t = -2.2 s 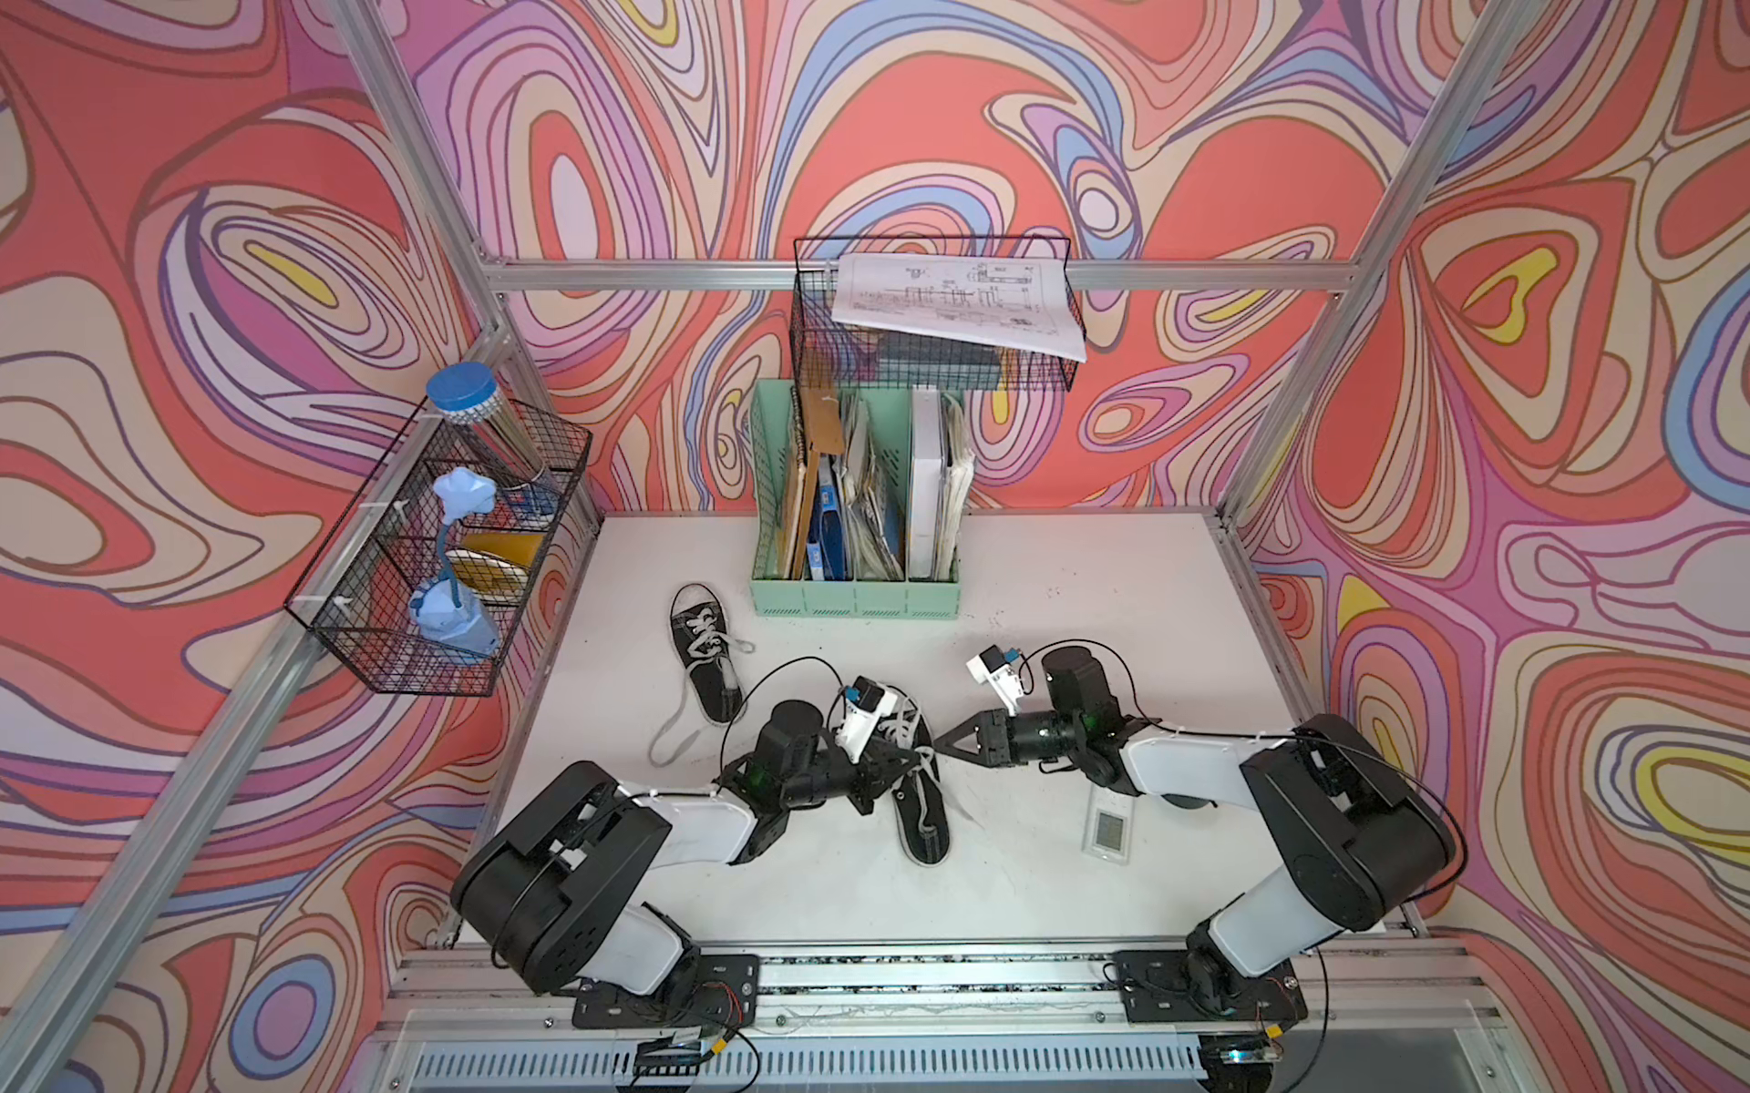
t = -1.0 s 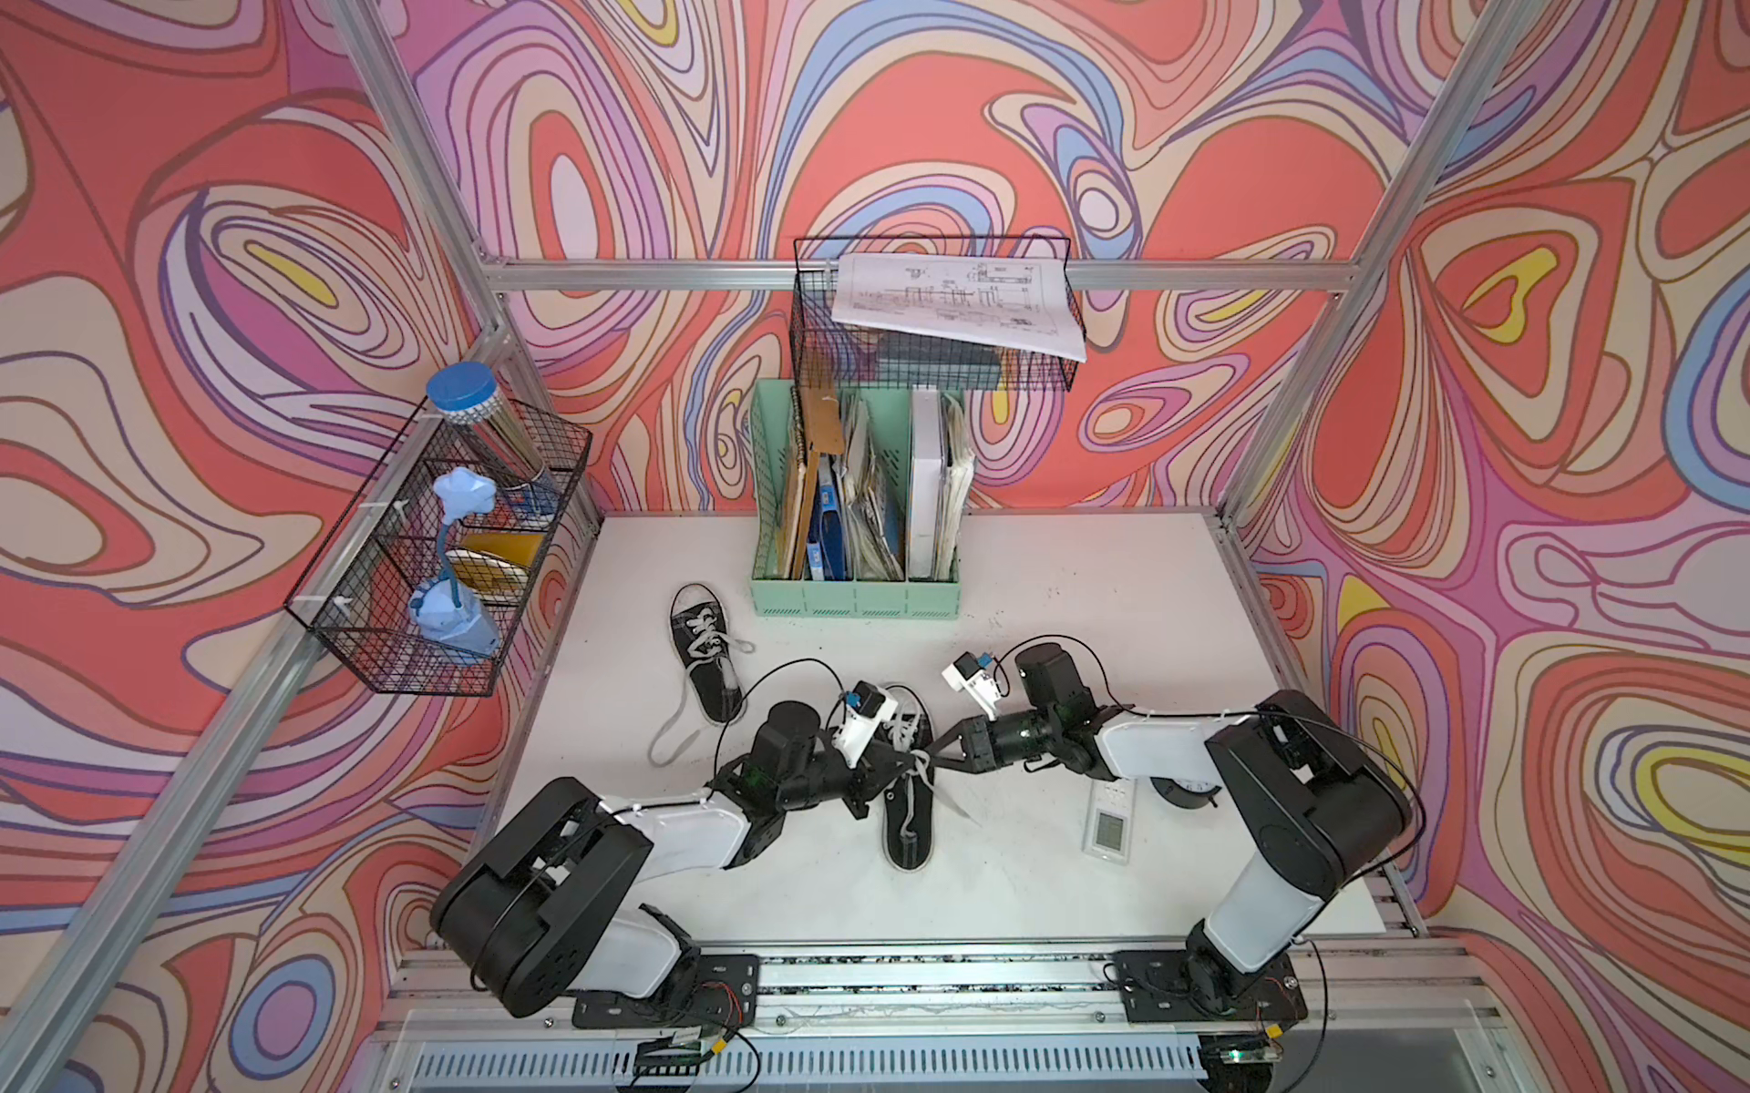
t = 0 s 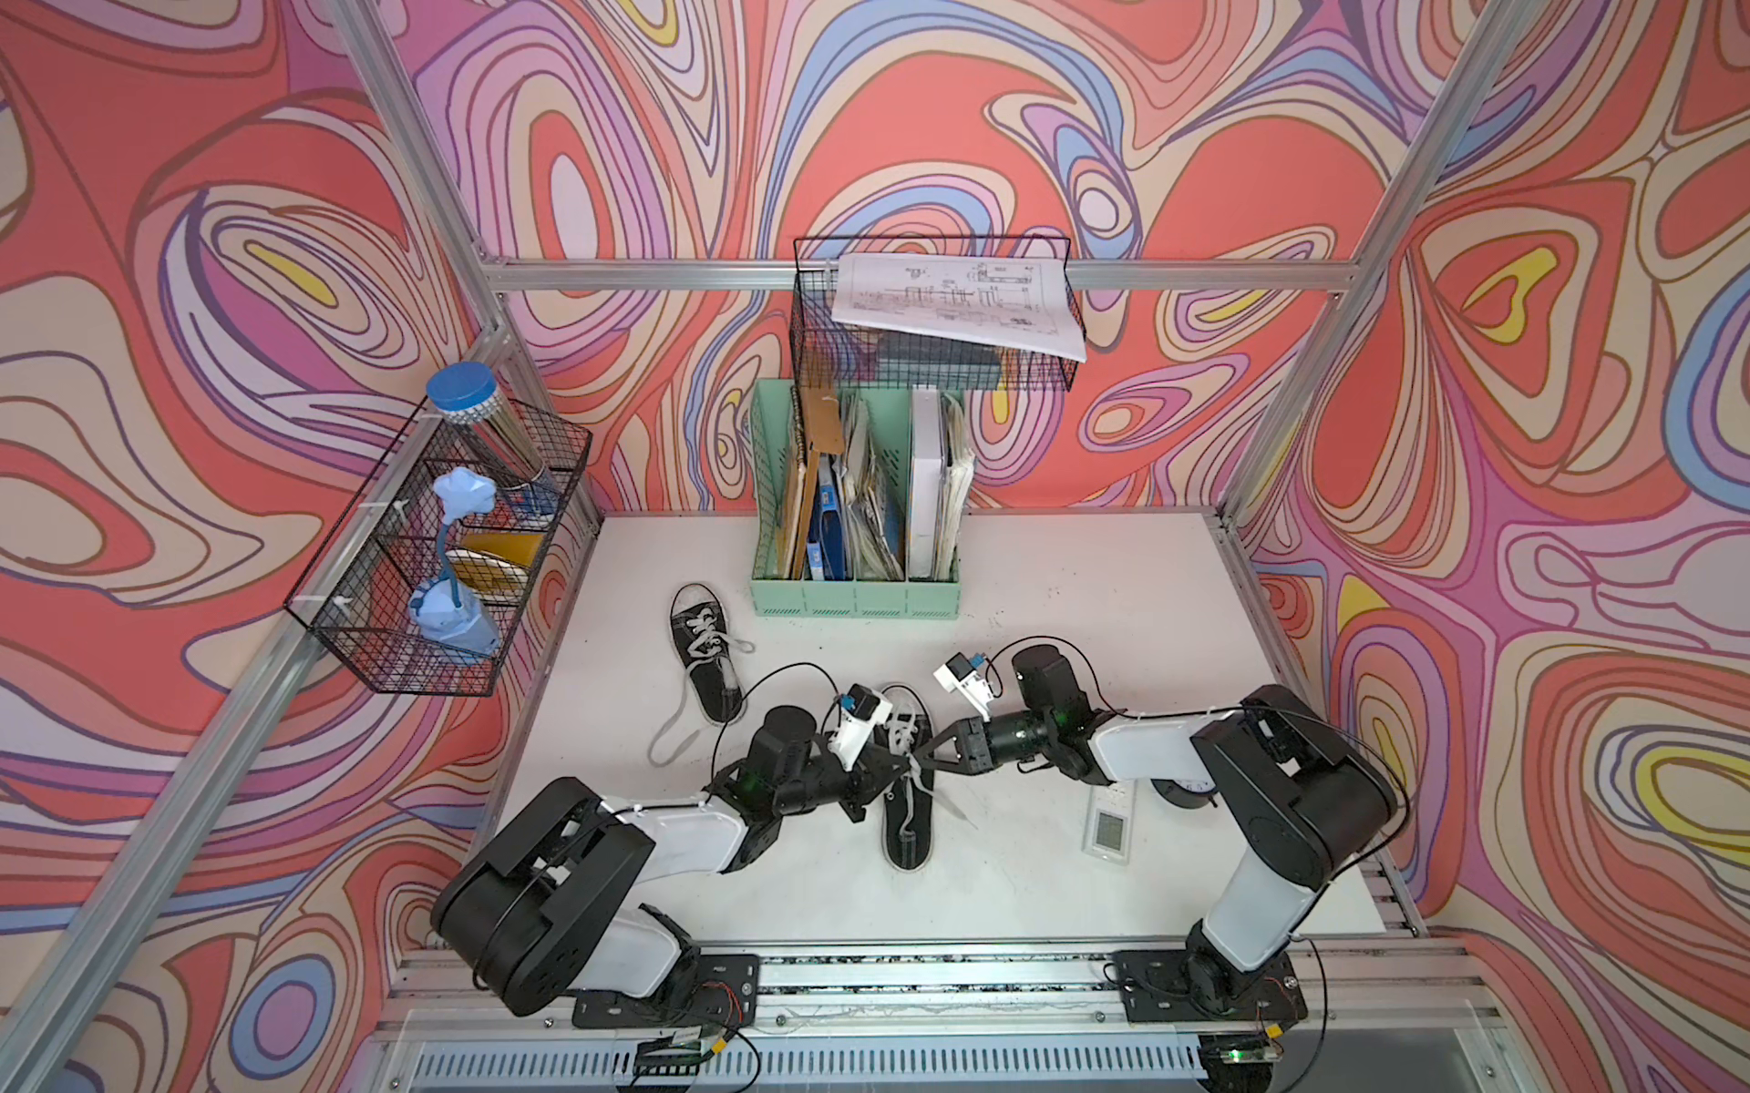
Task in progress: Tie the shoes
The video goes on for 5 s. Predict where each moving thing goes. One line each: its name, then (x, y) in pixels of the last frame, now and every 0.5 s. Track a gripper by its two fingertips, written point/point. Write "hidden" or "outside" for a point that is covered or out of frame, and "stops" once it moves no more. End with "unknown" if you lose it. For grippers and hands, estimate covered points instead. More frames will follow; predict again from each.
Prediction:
robot's left gripper: (910, 763)/(910, 765) (909, 761)/(910, 762) (908, 759)/(909, 760) (908, 761)/(909, 762) (905, 759)/(911, 765) (899, 759)/(913, 773) (890, 760)/(915, 776) (885, 739)/(912, 750) stops

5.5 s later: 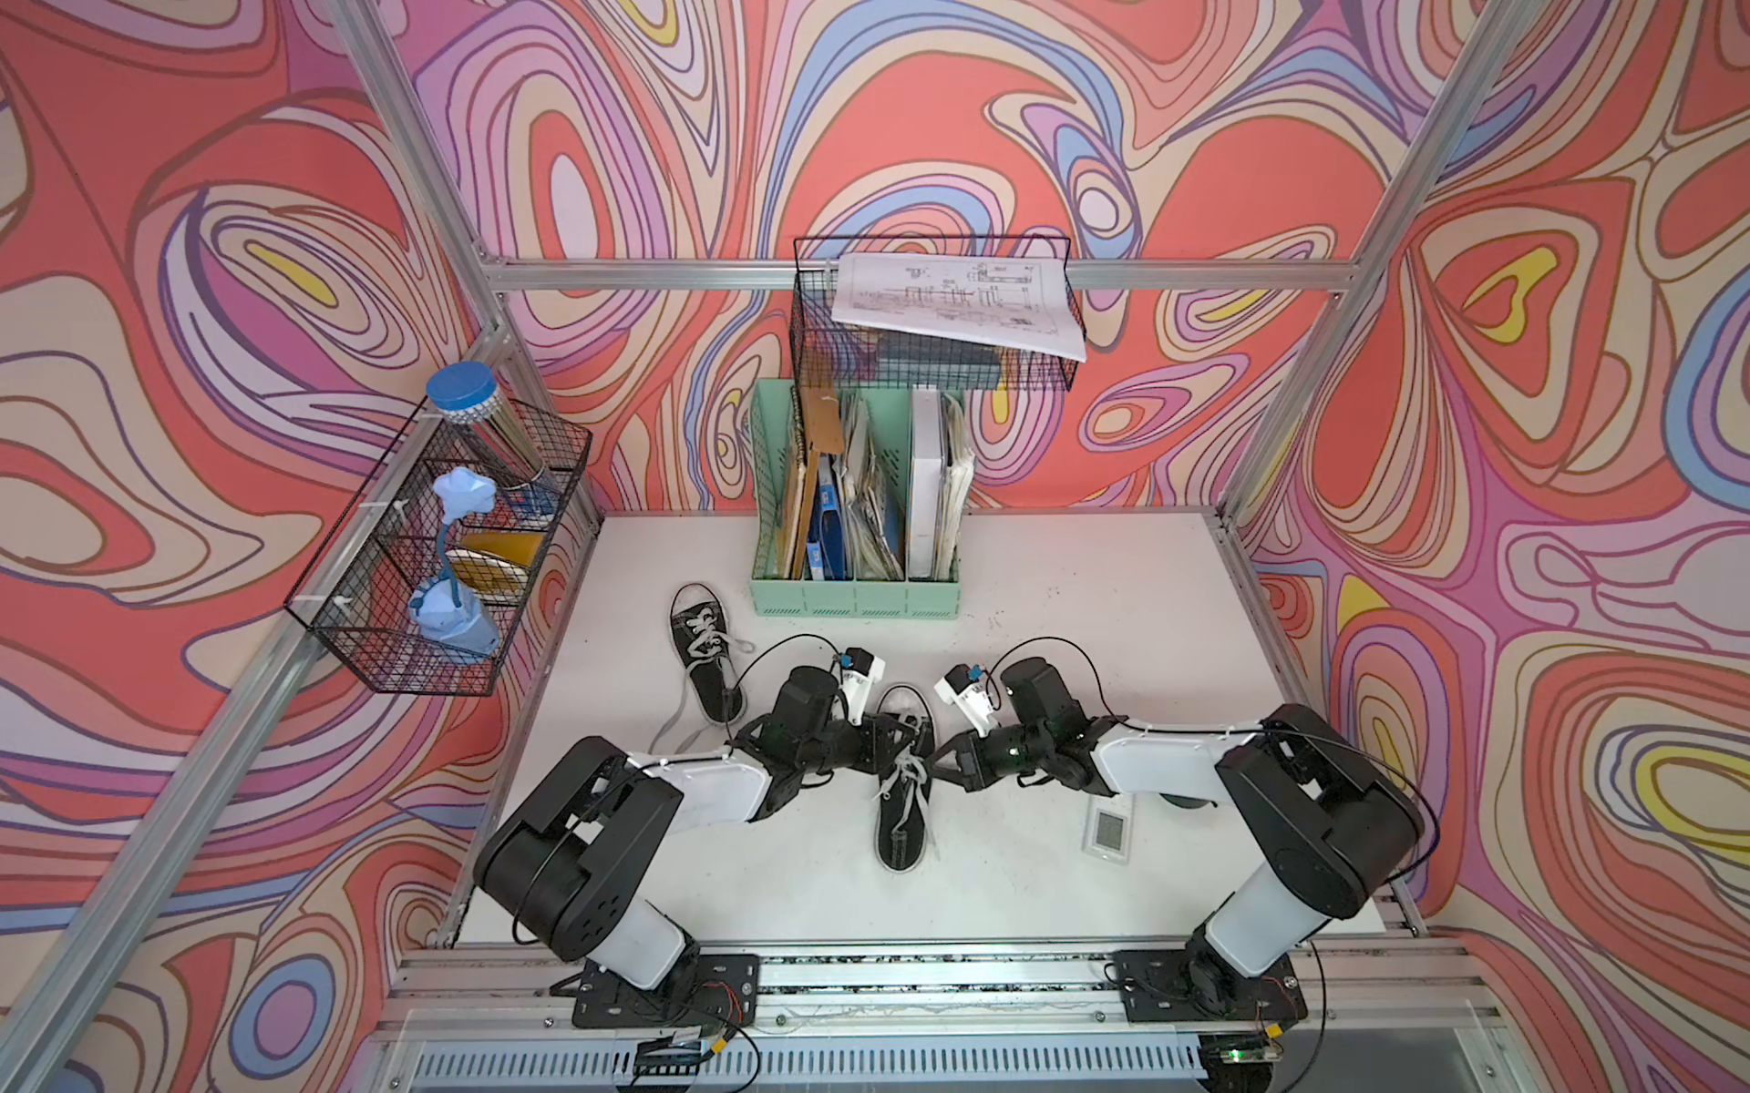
robot's right gripper: (923, 770)/(925, 769) (922, 767)/(924, 766) (929, 767)/(931, 766) (944, 765)/(947, 765) (943, 772)/(954, 771) (927, 759)/(946, 752) (931, 754)/(945, 750) (927, 759)/(934, 757) (945, 754)/(949, 754) (957, 772)/(960, 772) (948, 771)/(967, 766)

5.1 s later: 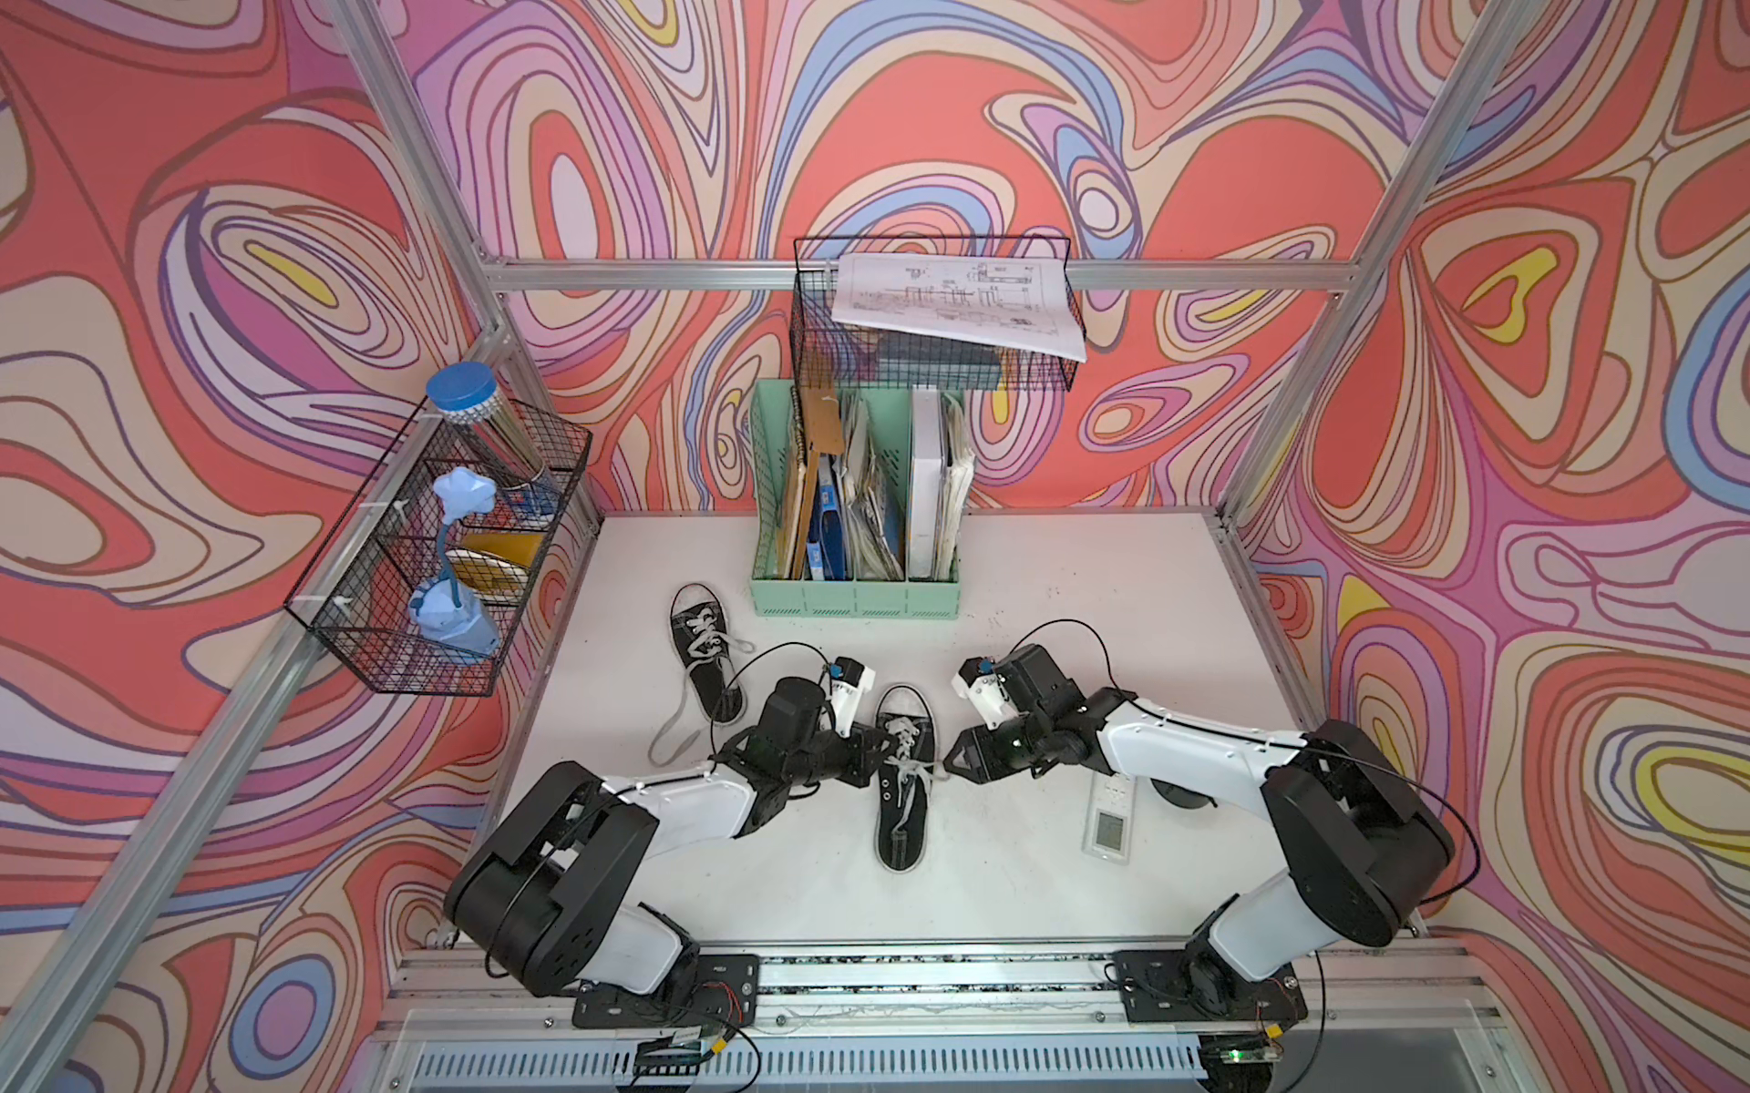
robot's left gripper: (896, 743)/(897, 743) (896, 744)/(897, 744) (896, 744)/(897, 745) (896, 744)/(897, 745) (892, 744)/(893, 744) (887, 749)/(889, 750) (848, 741)/(879, 745) (832, 749)/(875, 755) (869, 756)/(889, 762) (894, 747)/(906, 750) (895, 750)/(906, 753)
robot's right gripper: (947, 766)/(967, 760) (933, 768)/(951, 756) (925, 772)/(942, 759) (938, 767)/(941, 765) (955, 770)/(958, 769) (948, 771)/(959, 768) (942, 760)/(967, 751) (921, 755)/(953, 742) (916, 757)/(936, 751) (909, 765)/(924, 760) (909, 766)/(924, 762)

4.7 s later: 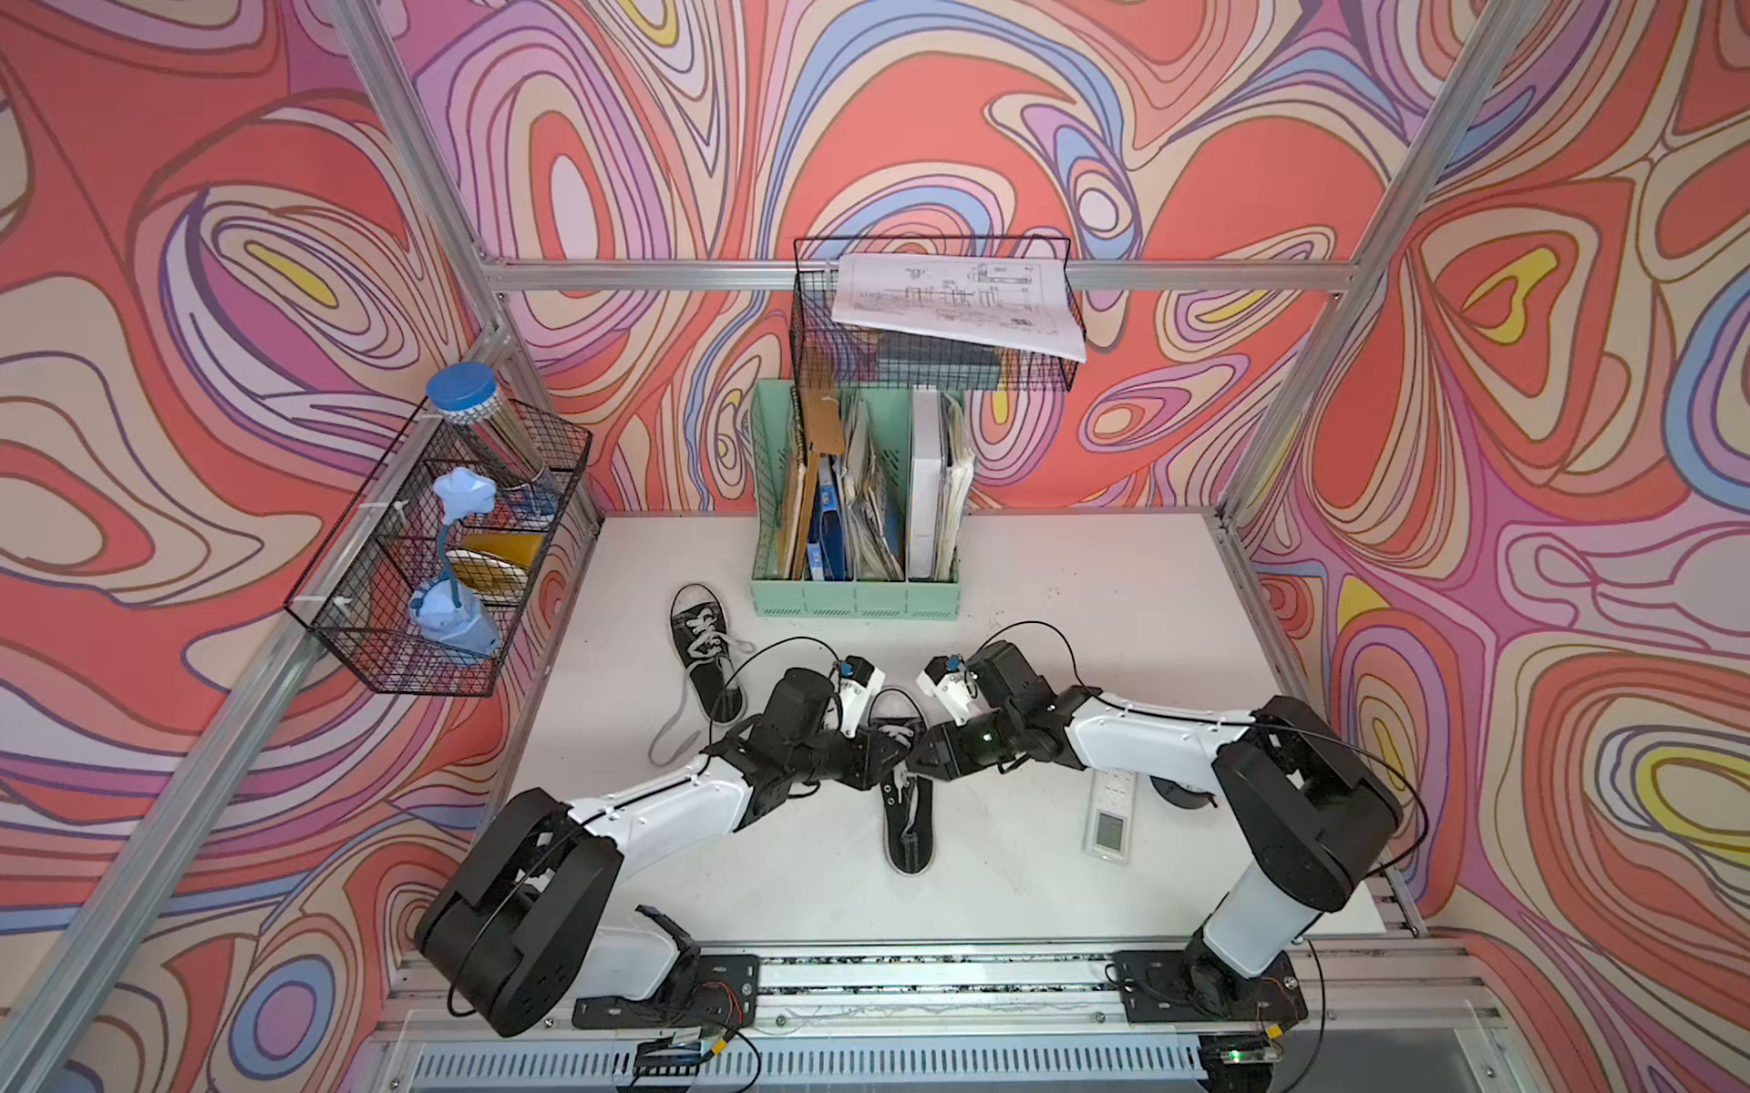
robot's left gripper: (894, 749)/(907, 753) (896, 750)/(905, 753) (893, 757)/(902, 760) (884, 750)/(886, 750) (847, 732)/(848, 732) (812, 752)/(854, 759) (865, 804)/(885, 812) (889, 796)/(902, 802) (903, 784)/(913, 788) stops

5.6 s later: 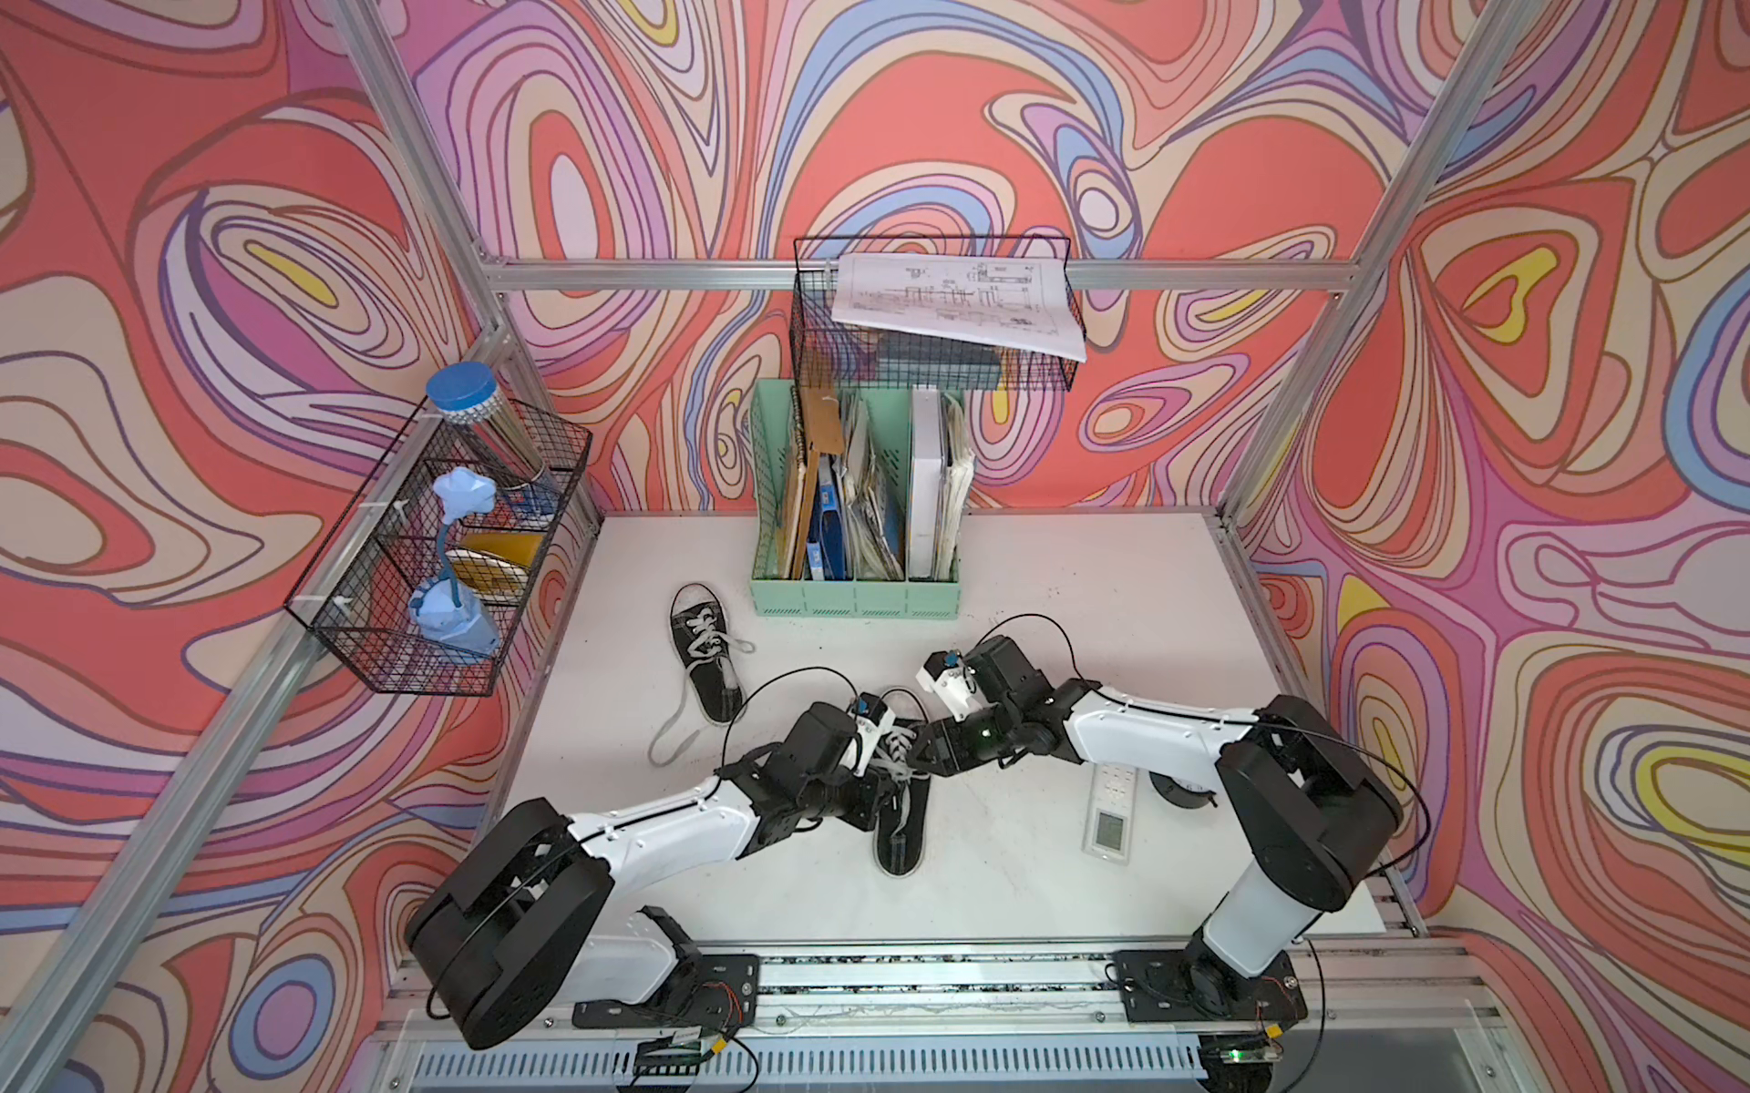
robot's left gripper: (893, 790)/(896, 791) (895, 798)/(899, 800) (893, 800)/(895, 801) (891, 808)/(893, 809) (893, 823)/(894, 824) (904, 826)/(905, 827) (913, 829)/(914, 830) (909, 829)/(916, 835) (887, 806)/(910, 820) (838, 766)/(867, 764) (867, 769)/(879, 765)

